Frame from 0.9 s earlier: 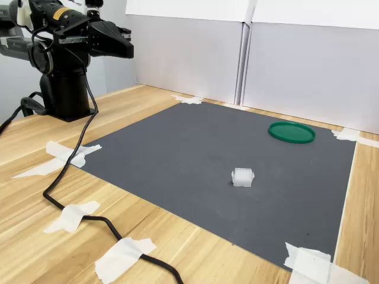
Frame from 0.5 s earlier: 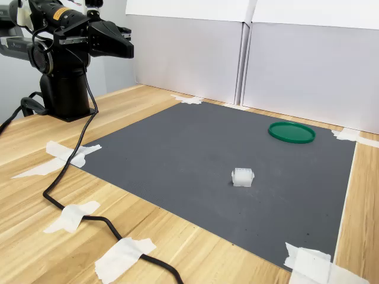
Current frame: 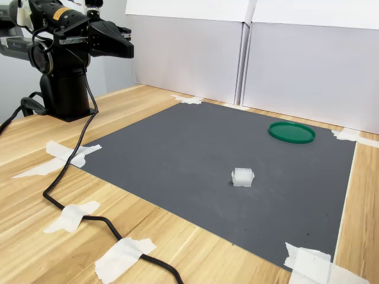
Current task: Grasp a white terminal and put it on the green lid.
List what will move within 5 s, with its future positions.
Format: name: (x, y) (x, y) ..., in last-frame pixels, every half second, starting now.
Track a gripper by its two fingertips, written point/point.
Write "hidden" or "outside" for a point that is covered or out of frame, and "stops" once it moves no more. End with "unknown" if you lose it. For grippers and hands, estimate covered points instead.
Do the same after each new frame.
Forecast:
black robot gripper: (131, 53)/(133, 50) (131, 53)/(133, 50) (130, 51)/(132, 48) (134, 40)/(137, 37) (154, 47)/(158, 44) (190, 75)/(197, 68) (226, 112)/(235, 100) (234, 167)/(240, 151) (238, 187)/(243, 170) (240, 180)/(244, 172) (272, 129)/(268, 123)

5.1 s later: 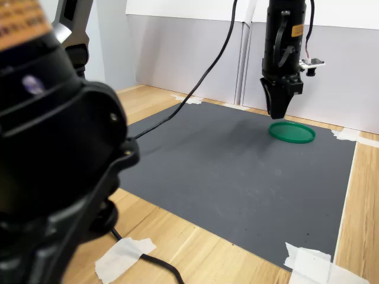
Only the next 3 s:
black robot gripper: (278, 118)/(272, 114) (289, 127)/(283, 122) (290, 132)/(282, 125) (306, 106)/(295, 98) (244, 80)/(238, 74) (182, 54)/(181, 49) (145, 38)/(147, 34)

